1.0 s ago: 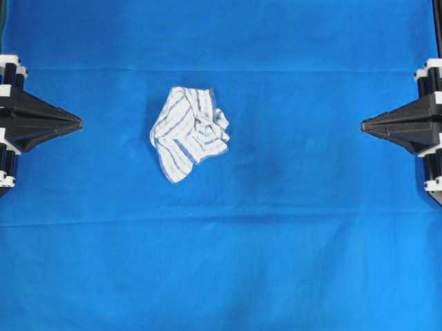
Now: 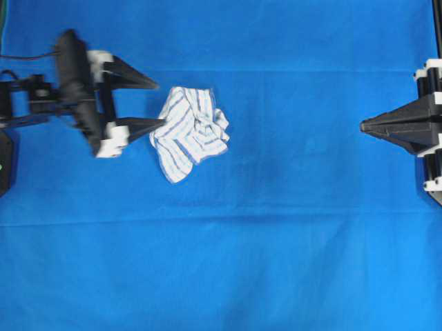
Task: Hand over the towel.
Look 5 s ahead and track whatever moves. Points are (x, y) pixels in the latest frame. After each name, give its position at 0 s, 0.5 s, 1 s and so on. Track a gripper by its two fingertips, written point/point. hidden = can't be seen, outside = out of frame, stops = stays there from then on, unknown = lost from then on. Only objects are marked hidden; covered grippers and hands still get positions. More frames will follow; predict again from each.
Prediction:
blue-striped white towel: (189, 132) (190, 131) (191, 130) (205, 103) (210, 135) (214, 129) (212, 129) (206, 129) (202, 129) (202, 127) (202, 124)
robot's left gripper: (159, 79)/(170, 125) (186, 88)/(201, 126) (192, 101)/(195, 109) (204, 78)/(206, 89) (207, 98)/(207, 111) (209, 95)/(210, 108) (209, 94)/(210, 108) (209, 97)/(210, 111) (209, 99)/(210, 113) (211, 99)/(212, 113) (203, 79)/(205, 136)
robot's right gripper: (358, 144)/(356, 127) (350, 147)/(349, 131) (349, 148)/(347, 132) (348, 148)/(346, 132) (348, 148)/(347, 132) (324, 156)/(321, 128) (222, 172)/(221, 113) (162, 170)/(163, 112) (162, 148)/(163, 131) stops

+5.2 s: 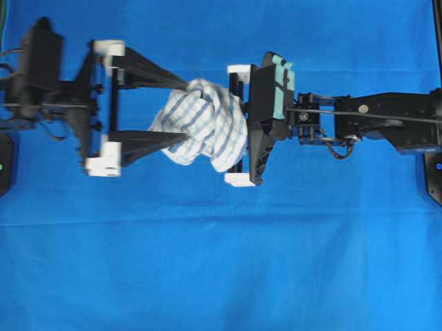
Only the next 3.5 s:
blue-striped white towel: (202, 123) (232, 120) (238, 121) (217, 142) (216, 144) (204, 148) (188, 152) (186, 152)
robot's left gripper: (182, 74)/(183, 139) (101, 67)/(97, 135) (101, 69)/(97, 136) (105, 70)/(101, 137) stops
robot's right gripper: (169, 148)/(170, 131) (202, 147)/(202, 130) (207, 150)/(207, 134) (204, 167)/(205, 153) (213, 173)/(214, 160) (214, 184)/(218, 142) (231, 162)/(234, 109) (256, 153)/(257, 95)

